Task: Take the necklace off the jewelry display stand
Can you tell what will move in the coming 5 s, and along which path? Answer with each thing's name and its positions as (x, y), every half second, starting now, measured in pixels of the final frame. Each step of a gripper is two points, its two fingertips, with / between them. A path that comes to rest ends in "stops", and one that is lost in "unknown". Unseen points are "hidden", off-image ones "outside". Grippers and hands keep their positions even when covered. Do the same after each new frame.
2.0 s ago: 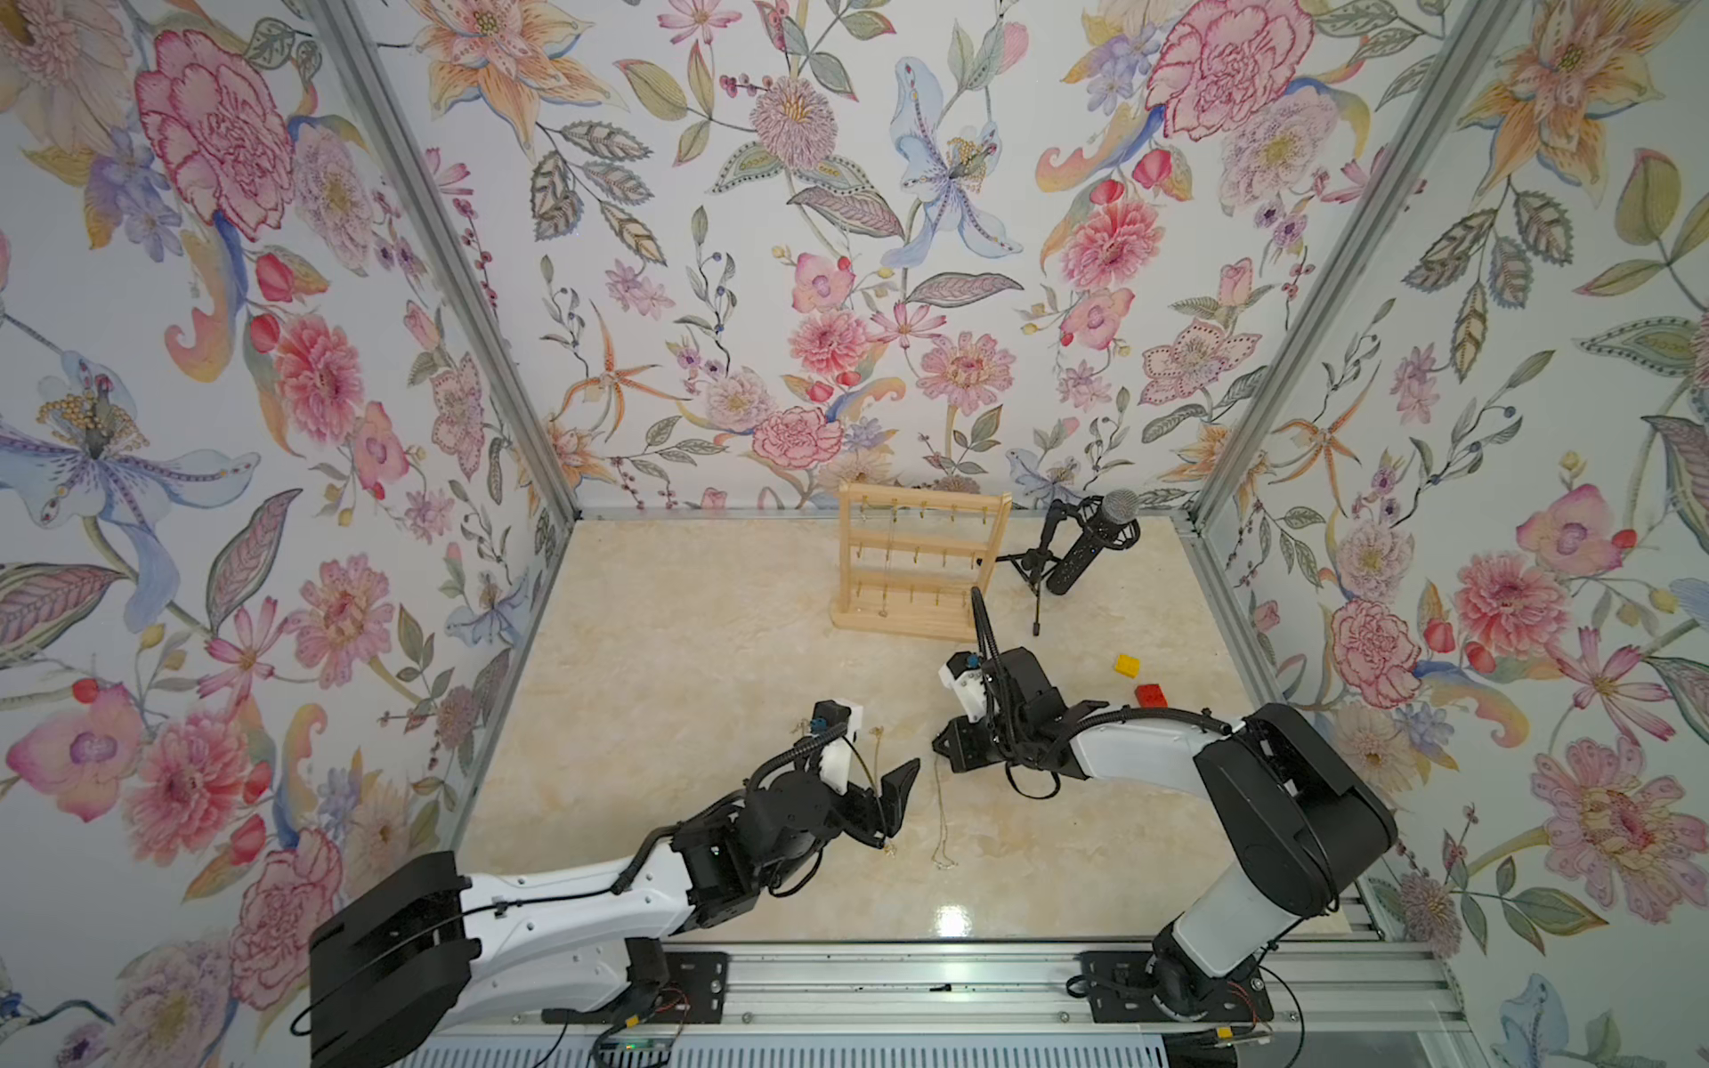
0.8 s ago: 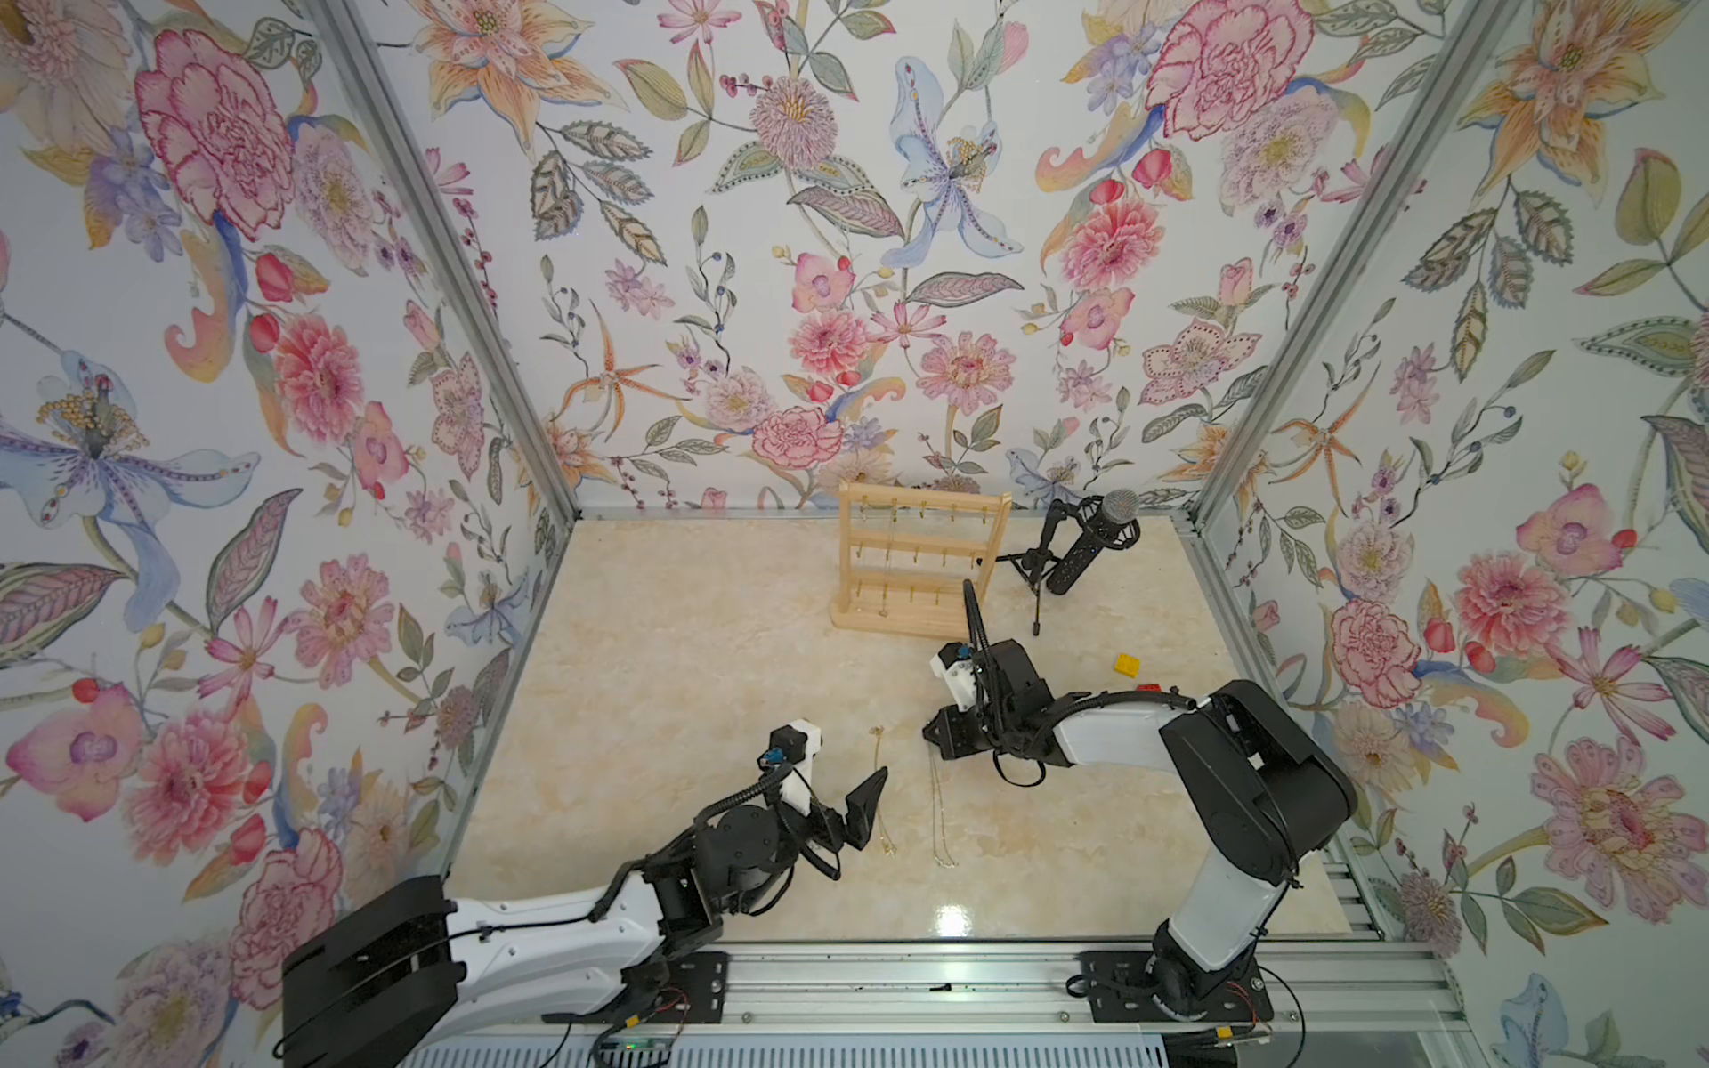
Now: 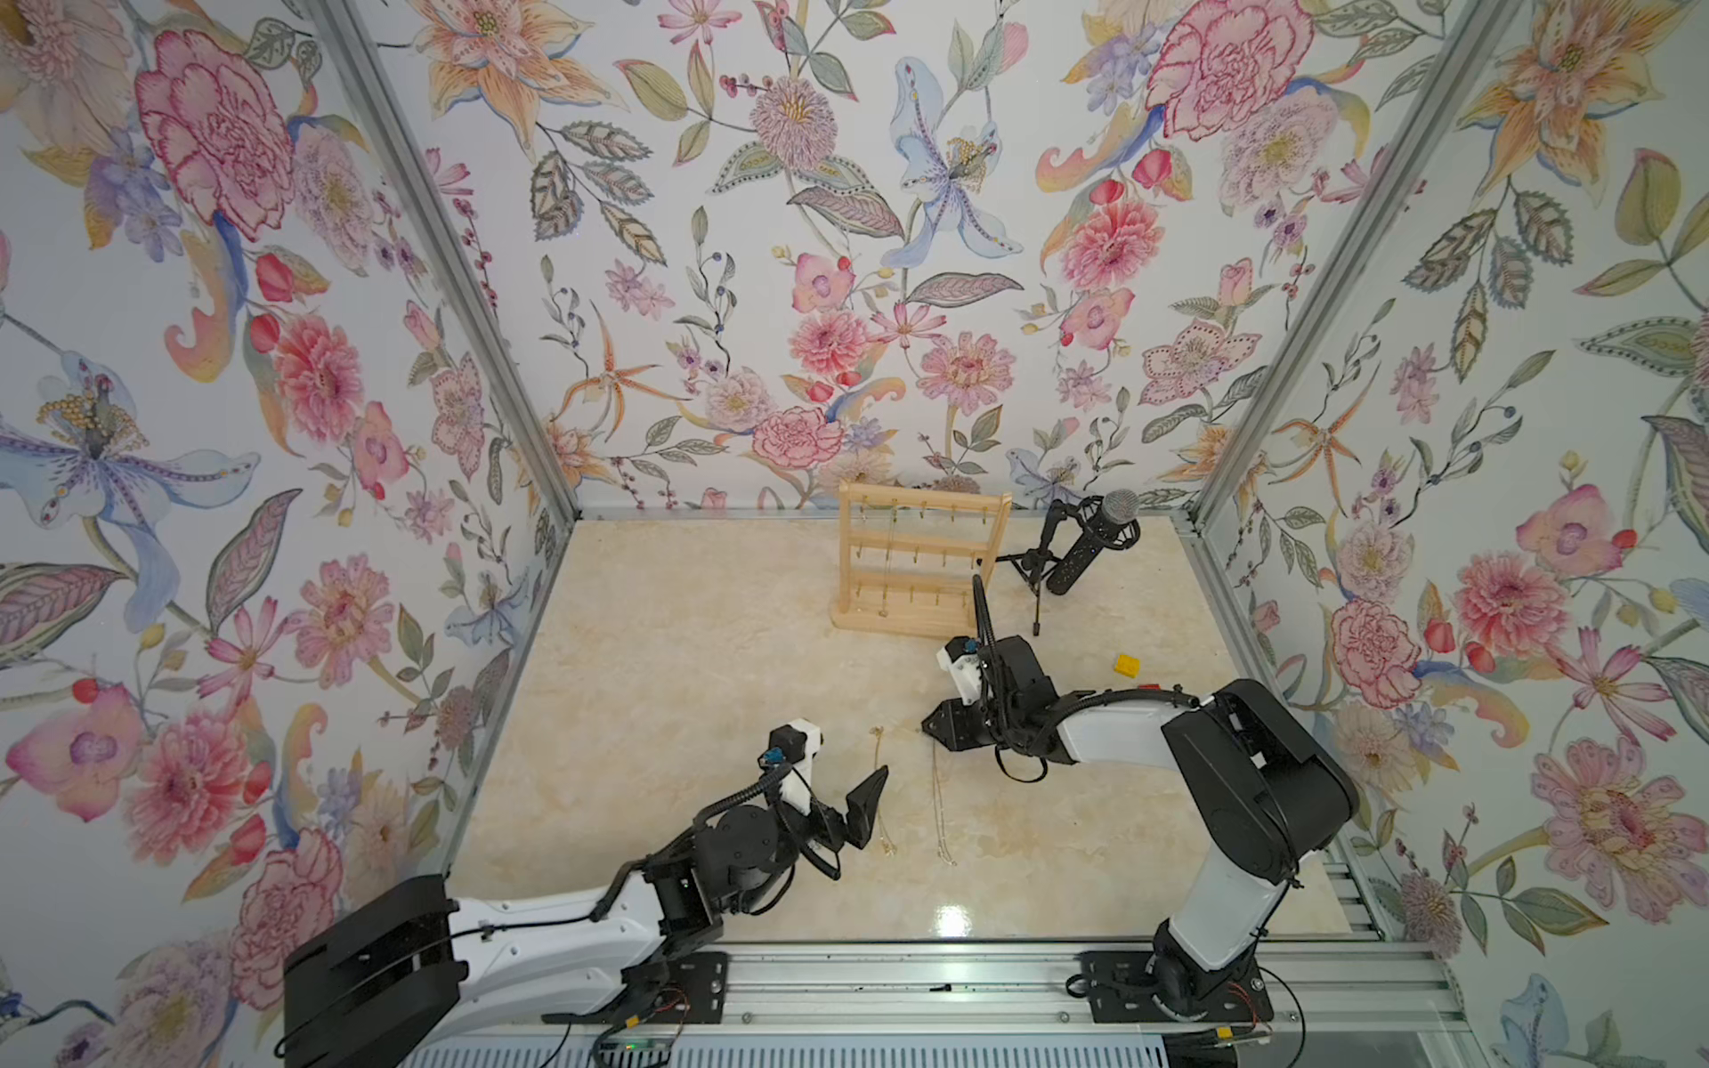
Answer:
robot's left gripper: (823, 737)/(885, 769) (823, 737)/(885, 768) (853, 734)/(904, 760) (921, 766)/(957, 782) (933, 808)/(963, 821) (942, 816)/(958, 822) (947, 826)/(957, 831) (948, 836)/(955, 839) (947, 839)/(956, 844) (934, 833)/(962, 848) (943, 768)/(997, 797)
robot's right gripper: (923, 726)/(933, 725) (920, 723)/(937, 721) (920, 723)/(940, 723) (922, 721)/(943, 721) (924, 721)/(944, 721) (924, 721)/(944, 721) (930, 723)/(950, 724) (936, 719)/(957, 721) (935, 694)/(957, 696) (958, 679)/(984, 678) (1011, 689)/(1041, 690)

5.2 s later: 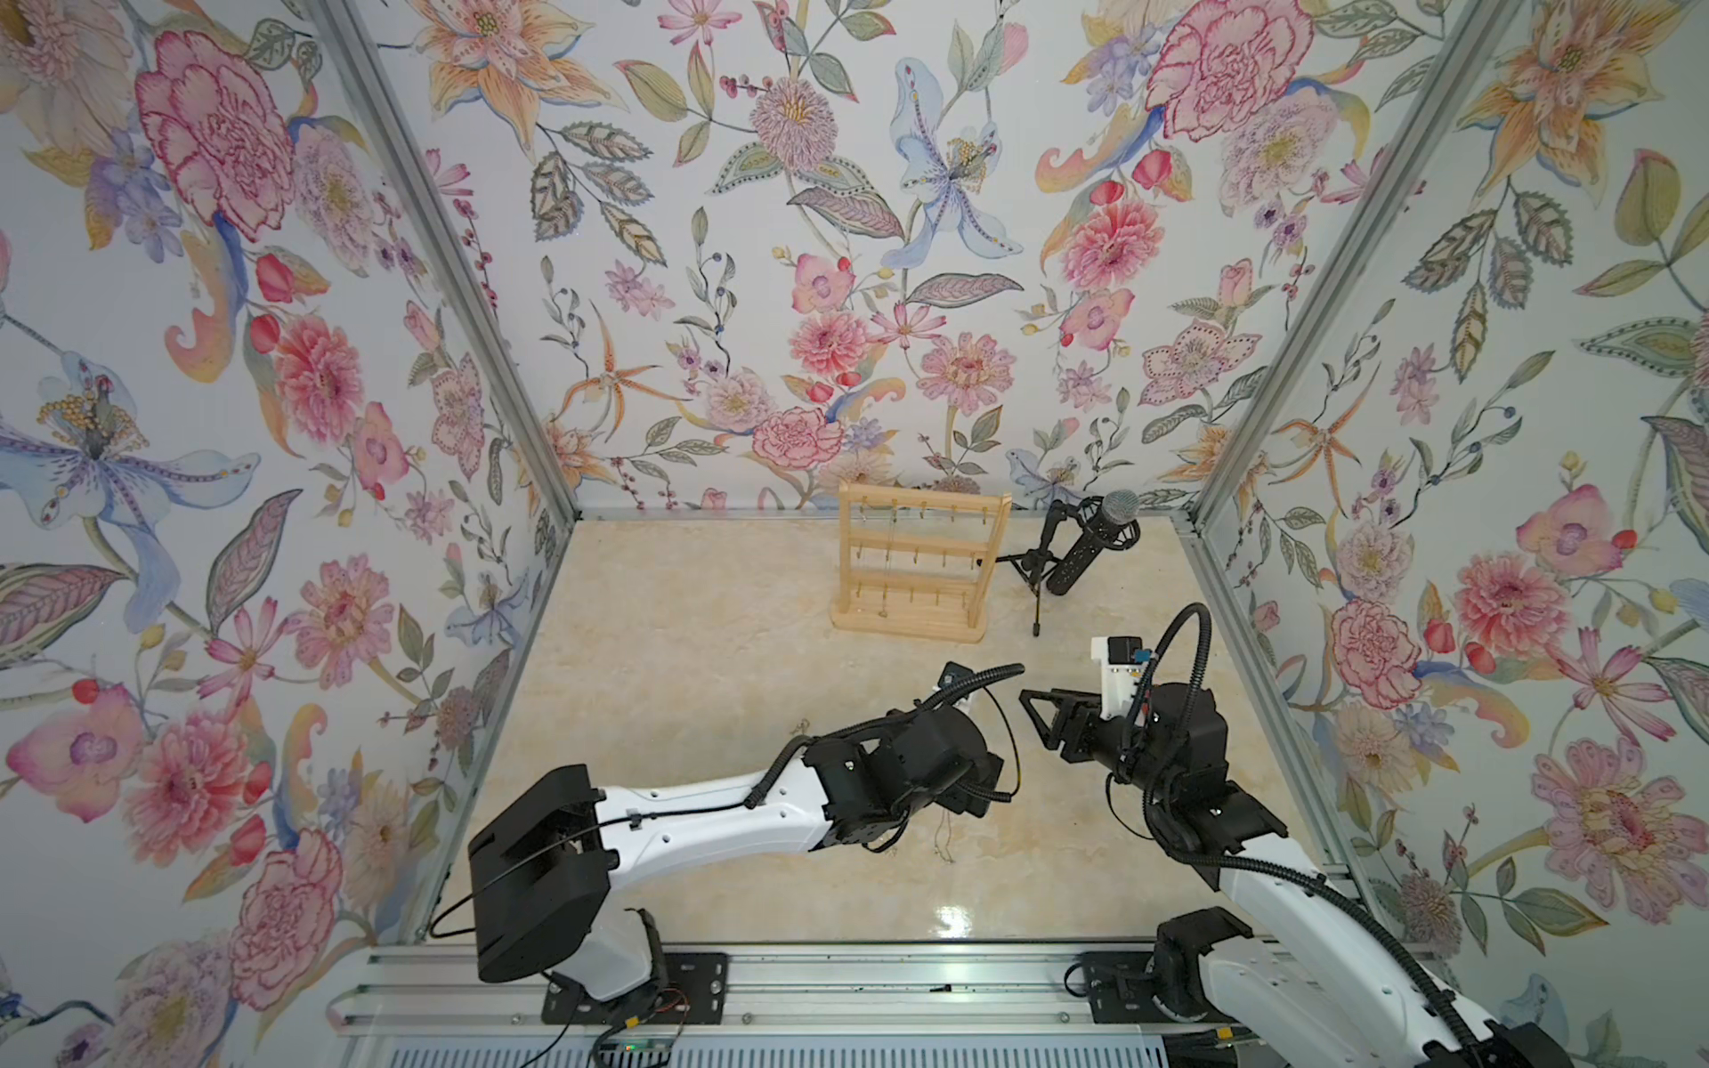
robot's left gripper: (926, 727)/(994, 759) (792, 680)/(865, 697) (747, 723)/(817, 735) stops
robot's right gripper: (1022, 694)/(1049, 694) (1008, 703)/(1023, 697) (972, 680)/(980, 673) (937, 629)/(952, 625) (894, 556)/(911, 554) (878, 533)/(893, 532) (880, 524)/(894, 524) stops

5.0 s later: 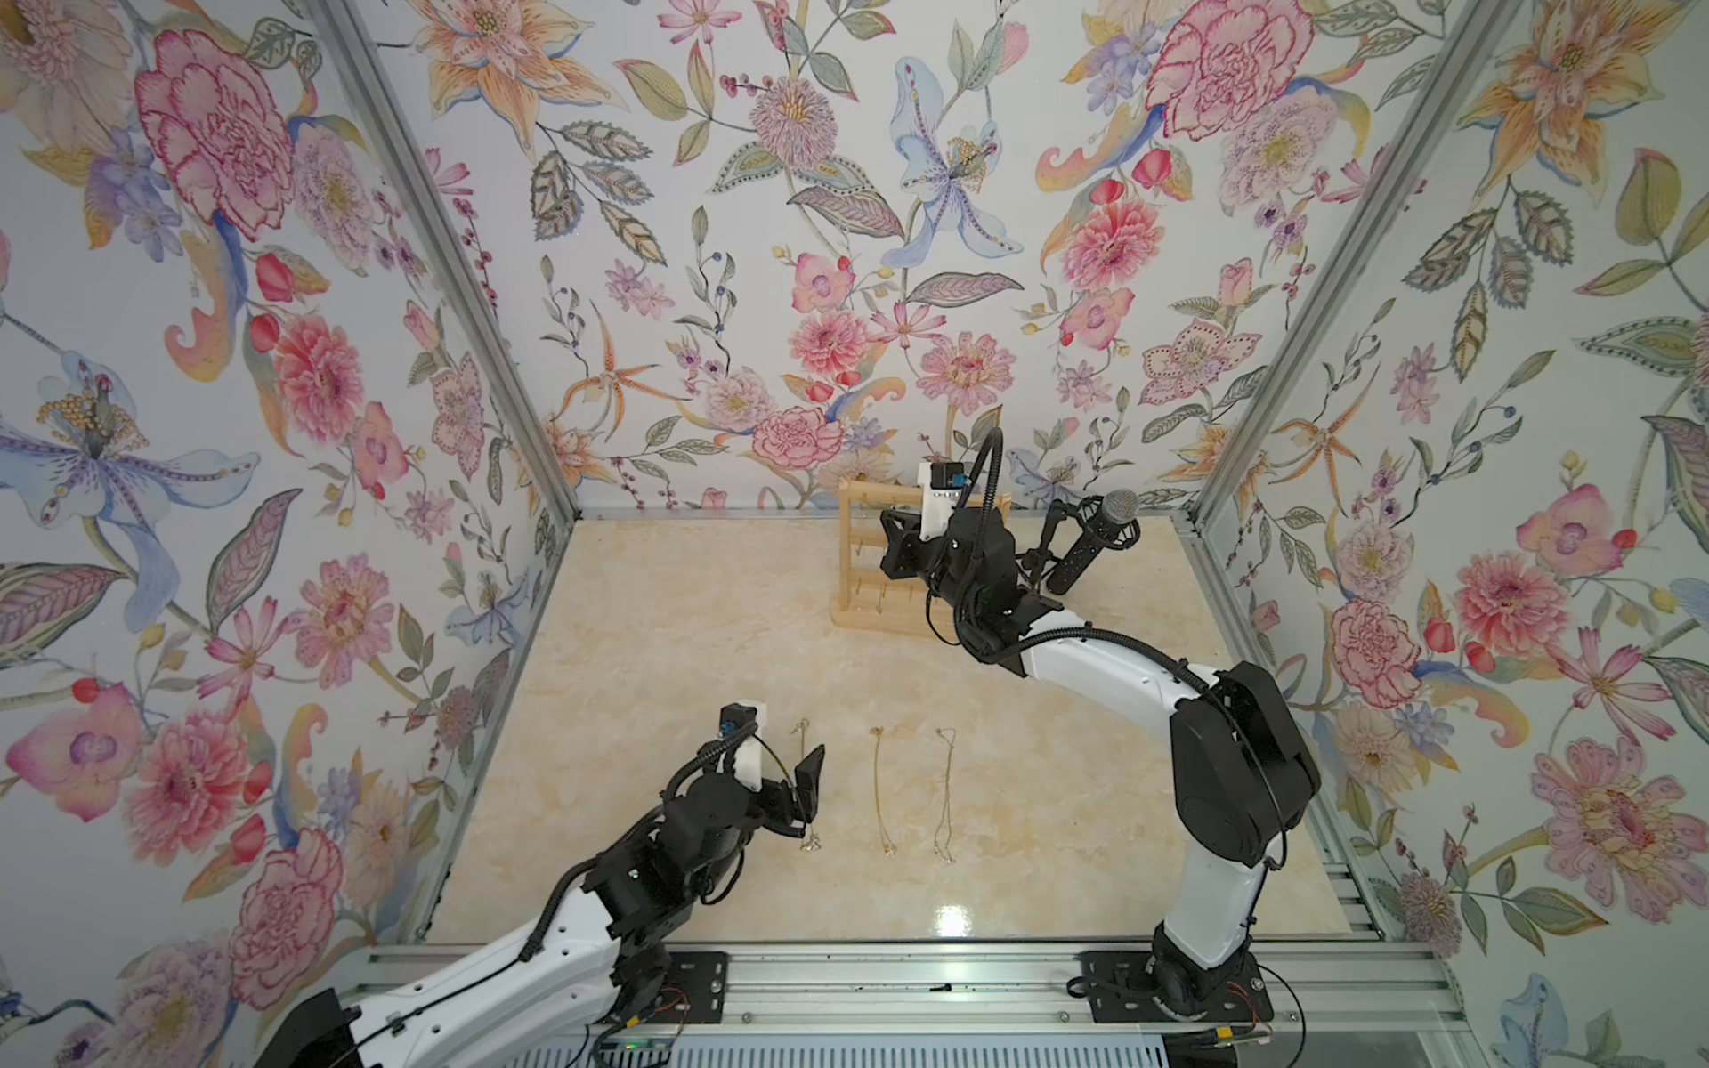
thin gold necklace: (887, 555) (887, 555) (887, 555) (905, 566) (945, 598) (989, 647) (1019, 691) (1047, 705) (1028, 716) (1041, 718) (1044, 724)
robot's left gripper: (754, 732)/(821, 748) (755, 732)/(821, 748) (755, 732)/(821, 749) (755, 733)/(822, 749) (755, 733)/(821, 749) (755, 728)/(822, 744) (795, 711)/(856, 736) (883, 687)/(932, 736) (974, 680)/(1013, 743) (1041, 693)/(1069, 757) (1053, 712)/(1074, 762)
robot's right gripper: (883, 513)/(884, 513) (886, 505)/(887, 505) (883, 495)/(884, 495) (900, 506)/(901, 505) (945, 542)/(946, 542) (1028, 584)/(1029, 584) (1053, 629)/(1054, 629) (1049, 654)/(1050, 654) (1049, 664)/(1050, 664) stops

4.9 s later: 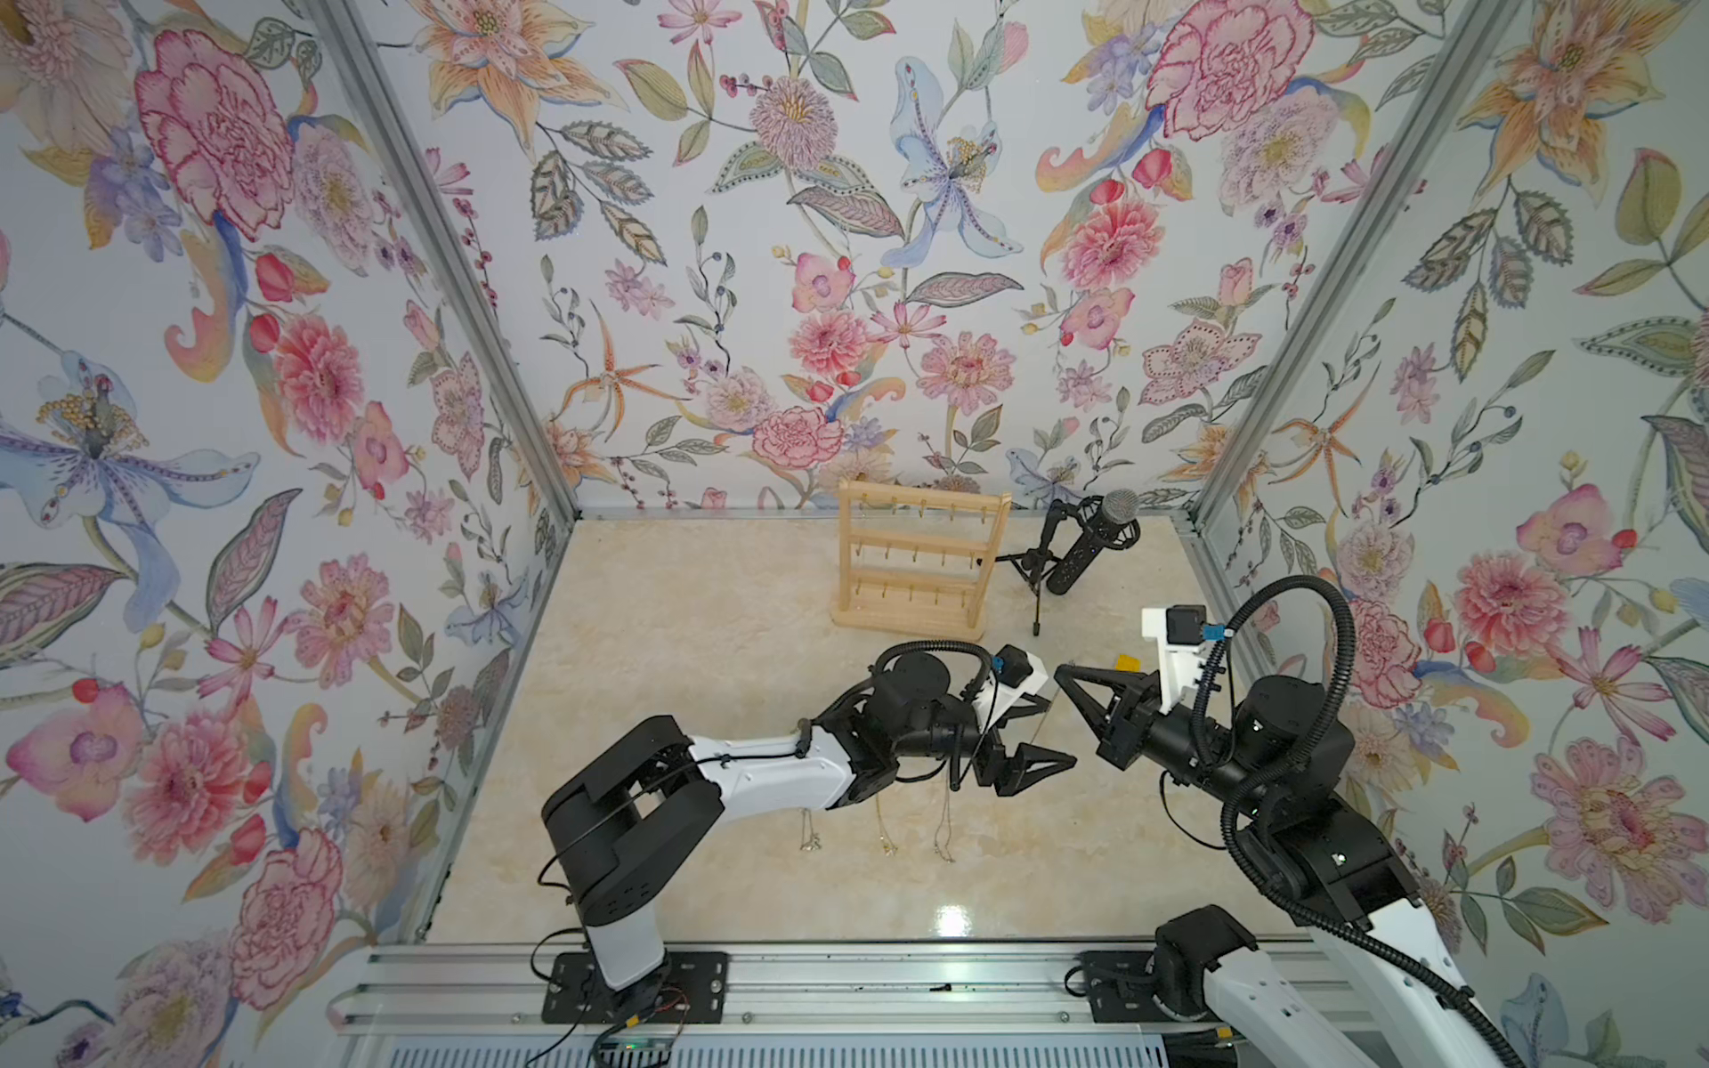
thin gold necklace: (1044, 724) (1044, 726) (1049, 724) (1052, 727) (1054, 730) (1052, 745) (1049, 768) (1045, 791) (1039, 799) (1030, 798) (1025, 796)
robot's left gripper: (1052, 709)/(1075, 763) (1055, 724)/(1071, 759) (1061, 743)/(1063, 746) (1058, 744)/(1064, 756) (1060, 753)/(1061, 754) (1065, 786)/(1066, 787) (1058, 806)/(1059, 807) (1067, 838)/(1068, 839) (1055, 845)/(1056, 845) (1044, 847)/(1045, 847) (1037, 841)/(1038, 841)
robot's right gripper: (1056, 671)/(1057, 671) (1059, 674)/(1060, 673) (1063, 676)/(1064, 675) (1064, 676)/(1065, 676) (1064, 678)/(1065, 677) (1064, 692)/(1065, 691) (1058, 714)/(1059, 714) (1051, 740)/(1051, 740) (1049, 748)/(1050, 749) (1039, 741)/(1040, 741) (1034, 738)/(1035, 738)

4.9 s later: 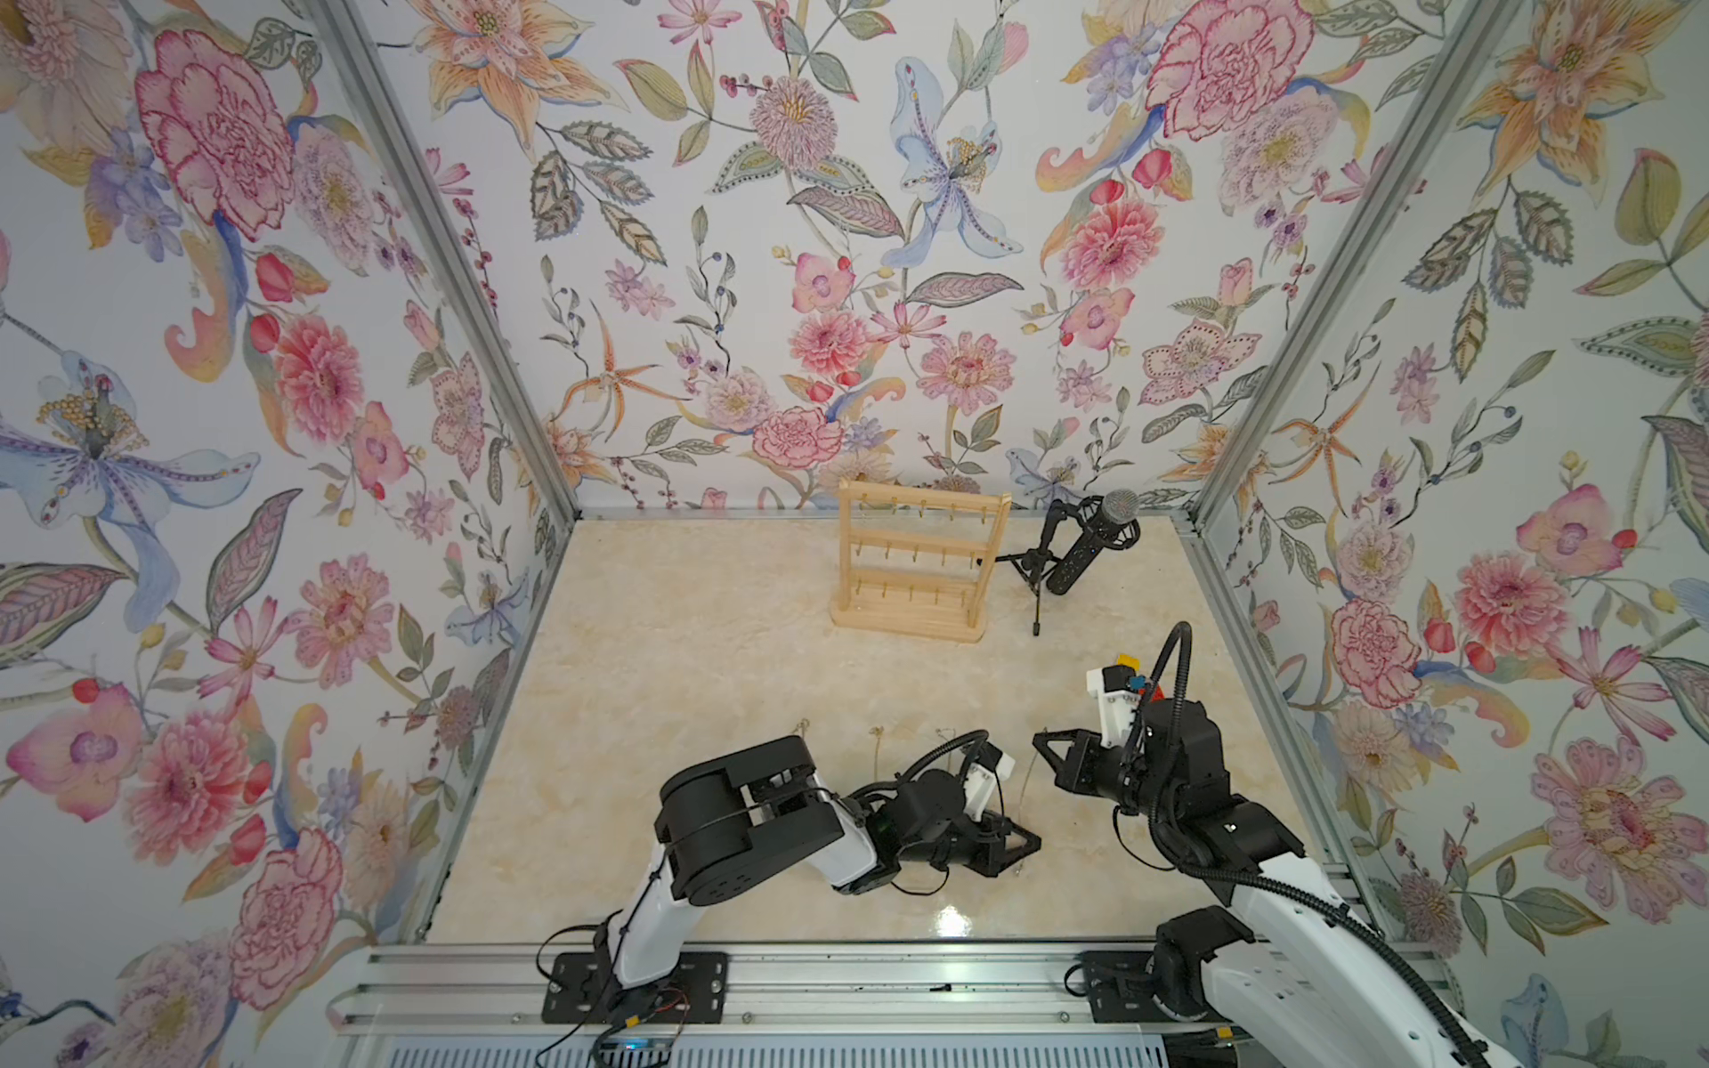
robot's left gripper: (1038, 841)/(1039, 842) (1029, 839)/(1035, 841) (1017, 837)/(1027, 840) (1007, 835)/(1022, 839) (1000, 829)/(1027, 836) (994, 821)/(1032, 832) (982, 813)/(1029, 827) (986, 806)/(1036, 828) (979, 780)/(1033, 812) (933, 740)/(996, 782) (912, 745)/(975, 786)
robot's right gripper: (1035, 739)/(1036, 739) (1030, 738)/(1031, 738) (1029, 736)/(1030, 736) (1028, 740)/(1029, 740) (1028, 741)/(1029, 741) (1027, 741)/(1028, 741) (1025, 745)/(1026, 745) (1017, 739)/(1018, 739) (1006, 727)/(1007, 727) (995, 713)/(996, 713) (995, 711)/(996, 711)

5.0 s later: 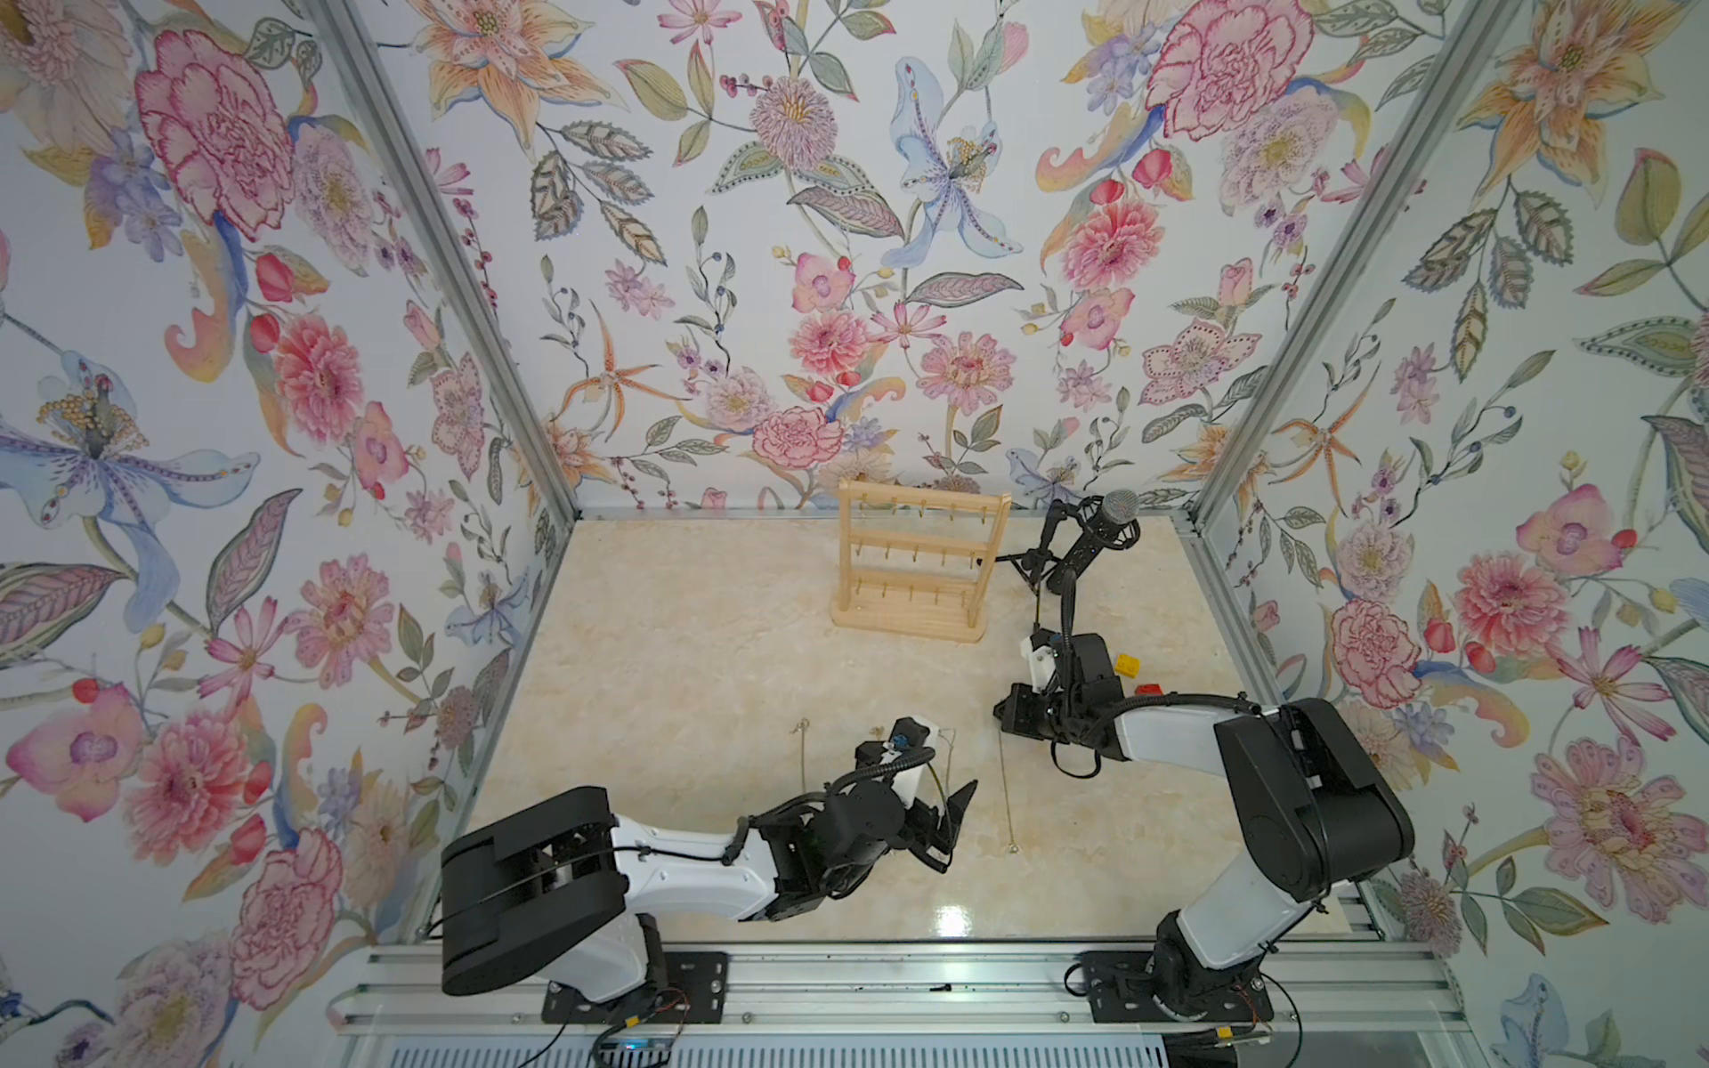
robot's left gripper: (912, 745)/(975, 786) (976, 760)/(1016, 789) (1011, 802)/(1026, 813) (1006, 819)/(1013, 824) (1008, 826)/(1014, 831) (1011, 831)/(1017, 835) (1016, 841)/(1020, 845) (1016, 843)/(1019, 846) (1015, 840)/(1023, 847) (1007, 828)/(1018, 837) (998, 794)/(1016, 808)
robot's right gripper: (995, 711)/(996, 711) (994, 709)/(996, 710) (994, 709)/(996, 709) (994, 708)/(996, 709) (993, 707)/(996, 708) (991, 704)/(998, 706) (992, 697)/(1007, 701) (995, 674)/(1018, 681) (1018, 630)/(1045, 638) (1054, 661)/(1086, 669) (1066, 660)/(1100, 667)

